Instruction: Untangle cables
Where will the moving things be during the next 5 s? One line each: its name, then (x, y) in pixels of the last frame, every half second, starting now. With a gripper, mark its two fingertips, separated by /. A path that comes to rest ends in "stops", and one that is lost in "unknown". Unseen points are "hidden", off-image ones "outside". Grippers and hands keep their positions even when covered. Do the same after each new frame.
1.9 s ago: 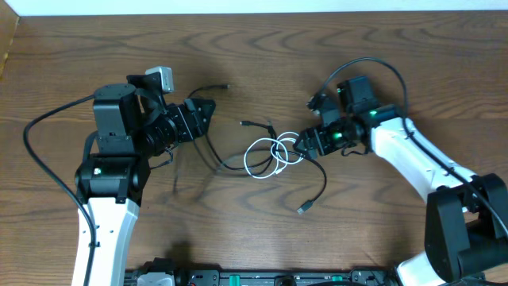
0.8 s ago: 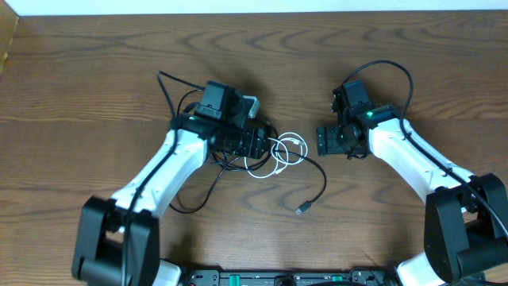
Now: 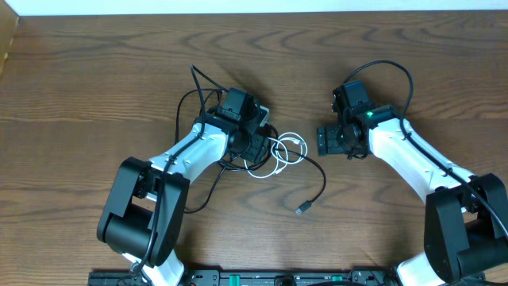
white cable: (278, 153) (278, 153) (278, 153) (279, 145) (278, 114) (279, 109) (281, 104) stops
robot's left gripper: (245, 143)/(265, 152) (252, 138)/(270, 147) (256, 142)/(266, 146) (262, 128)/(264, 129) (266, 76)/(267, 76) (290, 70)/(291, 71) (287, 68)/(288, 69) (268, 63)/(269, 64) stops
robot's right gripper: (321, 145)/(353, 144) (321, 145)/(353, 144) (321, 145)/(353, 145) (320, 145)/(355, 145) (310, 142)/(344, 141) (269, 136)/(290, 120) (283, 100)/(285, 99) (286, 125)/(304, 123) (270, 162)/(288, 150) (265, 161)/(282, 147) (269, 164)/(281, 154)

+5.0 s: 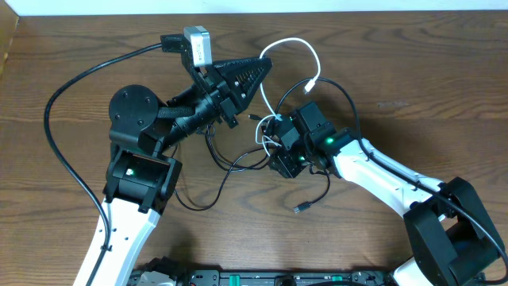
white cable: (279, 102) (280, 102) (281, 102) (274, 105) (272, 106) (294, 105) (320, 137) (342, 149) (364, 160) stops
long black cable: (234, 159) (234, 159) (241, 159) (252, 160) (261, 160) stops
short black cable: (245, 143) (245, 143) (251, 142) (263, 140) (273, 138) stops
robot's left gripper: (267, 60)/(268, 61) (267, 60)/(268, 61) (264, 67)/(265, 67) (196, 59)/(198, 59) (198, 81)/(199, 81) (238, 105)/(239, 105) (283, 131)/(284, 131) (289, 135)/(305, 139) (267, 151)/(286, 153) (266, 150)/(285, 153) (260, 151)/(280, 153)
robot's right gripper: (269, 164)/(281, 154) (272, 163)/(279, 158) (310, 149)/(310, 149) (363, 138)/(363, 138) (354, 93)/(354, 93) (366, 84)/(366, 84) (376, 111)/(376, 111) (424, 118)/(424, 118) (411, 116)/(435, 125) (377, 135)/(400, 145) (352, 144)/(374, 153)

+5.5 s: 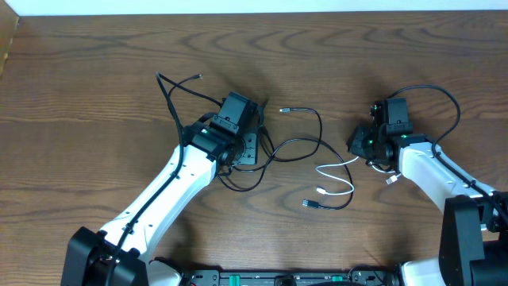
white cable: (364, 160) (363, 160) (364, 161) (367, 139) (390, 116) (413, 92) (406, 94) (401, 88) (464, 99) hidden (498, 97)
robot's right gripper: (349, 141)/(360, 146) (355, 143)/(355, 143) (355, 144)/(355, 144) (399, 70)/(399, 70) (427, 44)/(427, 44) (461, 35)/(461, 35) (447, 40)/(447, 40) (429, 43)/(429, 43) outside outside outside

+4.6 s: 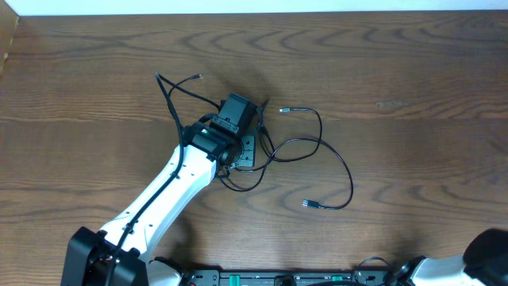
white cable: hidden (498, 97) (491, 144) (487, 173) stops
robot's left gripper: (227, 151)/(249, 153) (227, 152)/(248, 154) (227, 152)/(248, 154) (227, 153)/(248, 154) (227, 153)/(248, 154) (227, 153)/(248, 154) (227, 153)/(248, 154) (227, 153)/(247, 154) (184, 161)/(201, 156) (176, 162)/(195, 154) (172, 158)/(191, 148)
robot's right gripper: outside outside outside outside outside (408, 102)/(433, 116) (322, 124)/(351, 113) (299, 135)/(326, 118) (263, 129)/(291, 116) (248, 137)/(276, 122) (247, 124)/(276, 115)

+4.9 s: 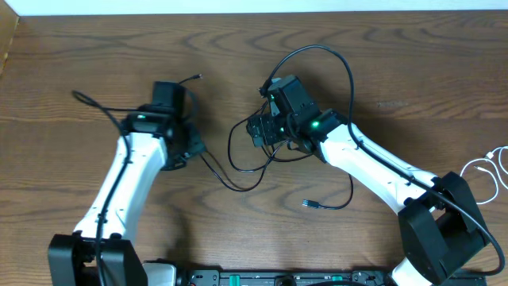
short black cable: (273, 139) (273, 139) (273, 139) (279, 135) (294, 125) (310, 115) (306, 112) (323, 124) (361, 142) (396, 140) (442, 133)
robot's left gripper: (177, 157)/(196, 147) (161, 162)/(182, 150) stops
robot's right gripper: (247, 126)/(277, 118) (243, 132)/(271, 125) (240, 141)/(261, 135) (252, 136)/(252, 136) (280, 70)/(280, 70) (298, 62)/(298, 62) (298, 62)/(298, 62) (316, 123)/(316, 123) (356, 106)/(356, 106) (454, 58)/(454, 58) outside

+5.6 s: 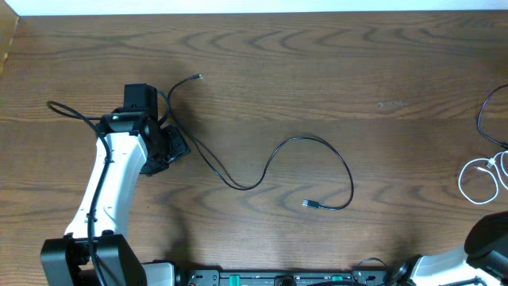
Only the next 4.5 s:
short black cable: (497, 126) (495, 128) (492, 131) (487, 135) (482, 140) stops
robot's right gripper: outside outside outside outside outside outside (496, 112)/outside (494, 115)/outside outside outside

